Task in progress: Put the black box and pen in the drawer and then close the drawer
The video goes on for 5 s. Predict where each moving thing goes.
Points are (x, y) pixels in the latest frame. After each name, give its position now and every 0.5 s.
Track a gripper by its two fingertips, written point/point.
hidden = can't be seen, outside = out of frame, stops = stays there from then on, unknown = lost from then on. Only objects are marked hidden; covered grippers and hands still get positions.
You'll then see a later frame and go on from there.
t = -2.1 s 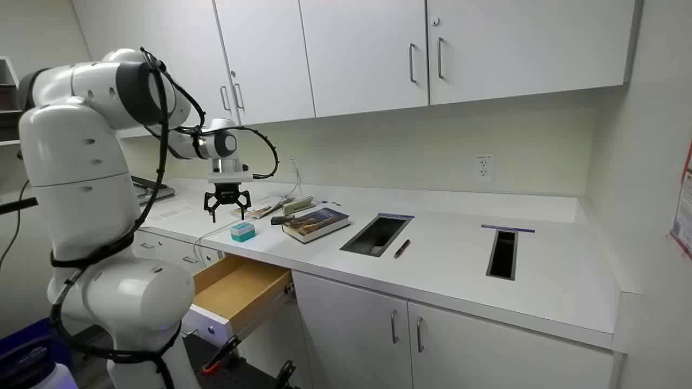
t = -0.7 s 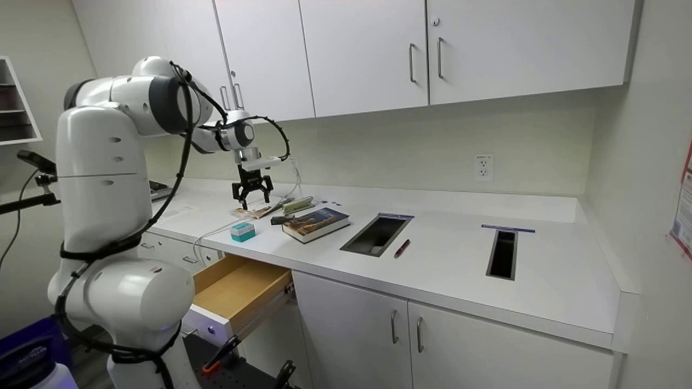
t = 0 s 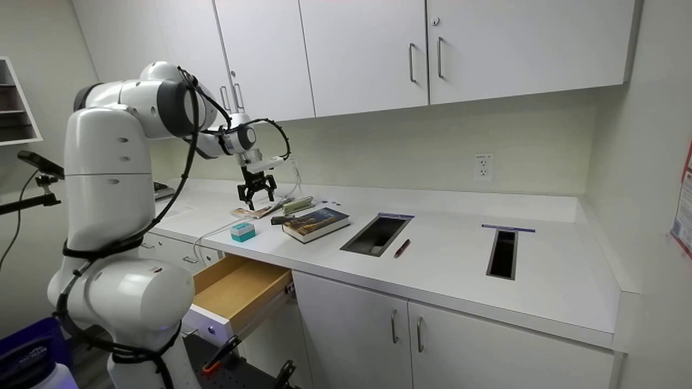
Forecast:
black box: (283, 219) (283, 219) (283, 219) (283, 219) (283, 219) (283, 219) (283, 220) (283, 220) (282, 220) (275, 218) (268, 214)
gripper: (271, 202)/(253, 210) (281, 200)/(269, 211) (283, 200)/(276, 211) (280, 206)/(274, 217) (281, 209)/(275, 219) (284, 214)/(280, 225) (287, 210)/(283, 222) (289, 216)/(286, 226) (288, 219)/(287, 223) (282, 221)/(280, 226) (275, 214)/(272, 218)

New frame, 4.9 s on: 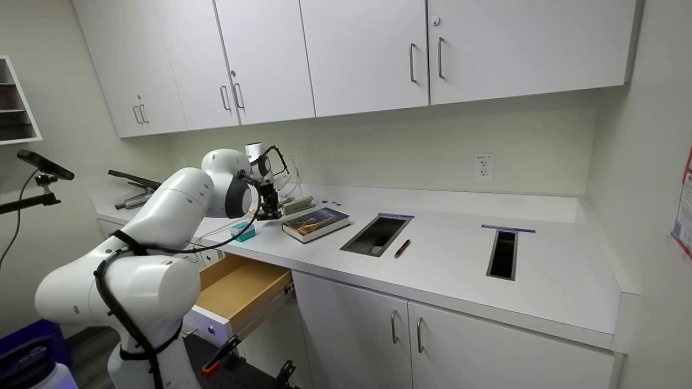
black box: (269, 215) (261, 211) (253, 206) (248, 209) (234, 214) (217, 223) (219, 237) (218, 249) (216, 263) (221, 281) (224, 292)
gripper: (276, 215)/(273, 219) (269, 206)/(265, 210) (261, 205)/(256, 209) (257, 207)/(252, 211) (244, 212)/(239, 216) (222, 221)/(215, 225) (231, 243)/(223, 248) (227, 247)/(220, 253) (225, 260)/(218, 267) (228, 278)/(221, 286) (231, 292)/(224, 299)

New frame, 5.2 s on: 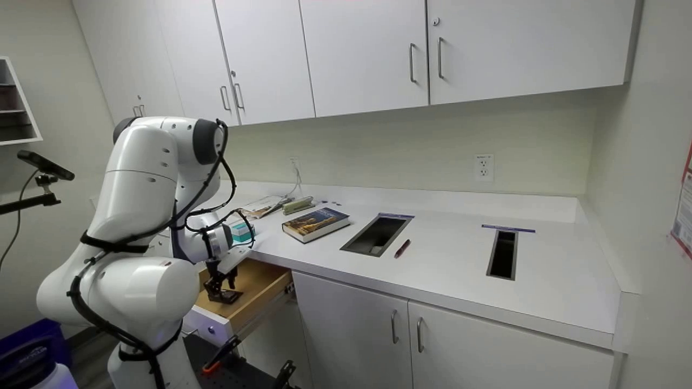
gripper: (232, 289)/(222, 299) (226, 272)/(209, 287) (232, 250)/(209, 262) (246, 246)/(221, 257) (273, 235)/(249, 245) (326, 226)/(301, 233) (341, 225)/(317, 231) (380, 222)/(358, 224) (403, 228)/(381, 227) (411, 233)/(388, 230) (417, 238)/(394, 237)

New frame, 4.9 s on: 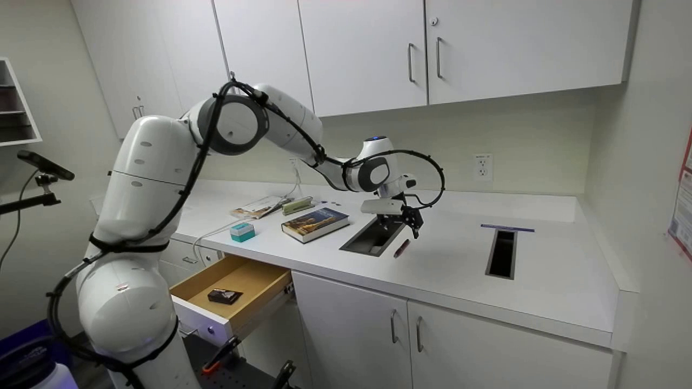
dark red pen: (401, 249) (401, 249) (401, 249) (403, 249) (405, 248) (397, 231) (363, 211) (328, 205) (298, 205) (271, 208) (254, 221)
gripper: (416, 236)/(393, 235) (416, 239)/(393, 237) (416, 244)/(393, 243) (415, 249)/(401, 248) (410, 248)/(407, 248) (404, 234)/(401, 235) (369, 210)/(366, 211) (347, 208)/(344, 209) (325, 205)/(322, 206) (266, 205)/(263, 206) (231, 212)/(228, 213)

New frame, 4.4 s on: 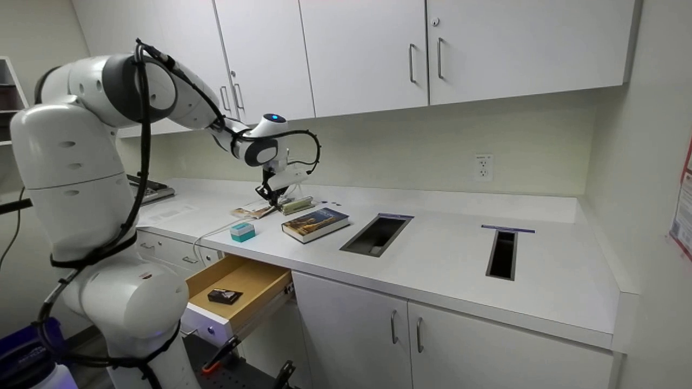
dark red pen: (275, 205) (258, 219) (241, 232) (225, 245) (230, 263) (235, 281) (248, 290) stops
gripper: (276, 204)/(274, 205) (233, 212)/(230, 213) (231, 217)/(228, 218) (224, 244)/(222, 245) (231, 266)/(228, 267) (237, 282)/(234, 283) (242, 281)/(231, 285) (230, 264)/(209, 272) (175, 263)/(151, 265) (162, 266)/(138, 267) (140, 282)/(110, 284)

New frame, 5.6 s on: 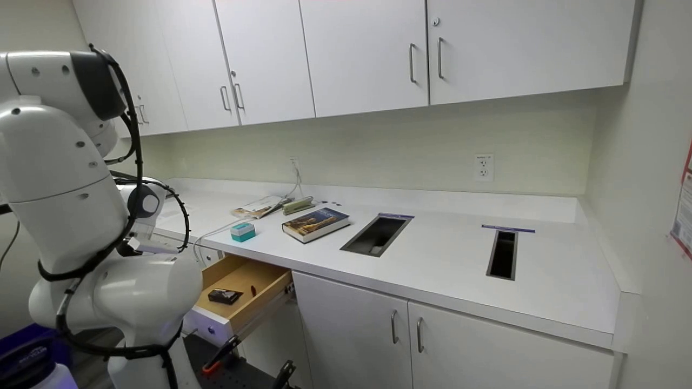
black box: (225, 296) (225, 296) (225, 296) (225, 296) (225, 296) (225, 296) (226, 295) (236, 288) (240, 285) (248, 279) (259, 271)
dark red pen: (253, 290) (253, 290) (253, 290) (253, 290) (253, 290) (253, 290) (254, 290) (263, 282) (267, 279) (269, 278) hidden
wooden drawer with white front: (236, 296) (236, 296) (236, 296) (236, 296) (236, 296) (236, 296) (237, 295) (246, 289) (250, 286) (257, 281) (267, 274)
gripper: (123, 302)/(92, 303) (139, 306)/(113, 311) (148, 308)/(131, 314) (157, 303)/(148, 310) (163, 302)/(166, 306) (169, 308)/(169, 308) (183, 313)/(183, 313) (200, 302)/(200, 302) (201, 301)/(201, 301) (219, 295)/(219, 295) (241, 285)/(241, 285)

